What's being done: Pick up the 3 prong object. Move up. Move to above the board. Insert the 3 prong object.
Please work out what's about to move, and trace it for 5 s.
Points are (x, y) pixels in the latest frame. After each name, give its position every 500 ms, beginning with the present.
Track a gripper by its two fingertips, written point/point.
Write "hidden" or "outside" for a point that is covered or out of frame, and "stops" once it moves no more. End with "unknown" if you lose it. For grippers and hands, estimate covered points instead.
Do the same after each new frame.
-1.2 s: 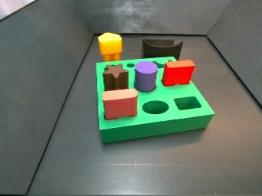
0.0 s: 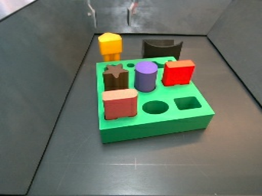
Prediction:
orange three-prong object: (111, 49) (111, 49) (111, 49) (109, 49) (109, 47) (109, 45) (110, 35) (111, 21) (113, 8) (118, 0) (128, 0)
gripper: (128, 26)/(100, 28) (127, 37)/(99, 39) (124, 44)/(97, 47) (117, 48)/(105, 49) (116, 48)/(104, 49) (116, 47)/(104, 49) (115, 33)/(102, 34) (119, 17)/(105, 18) outside outside outside

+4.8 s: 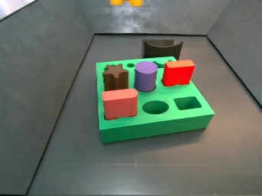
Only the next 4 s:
orange three-prong object: (126, 0) (132, 0) (133, 6) (133, 14) (134, 25) (139, 38) (138, 43) (136, 46) (137, 46)
gripper: outside outside outside outside (142, 28)/(128, 23) (146, 42)/(136, 36) (144, 43)/(135, 37) (142, 47)/(133, 41) (143, 46)/(134, 41)

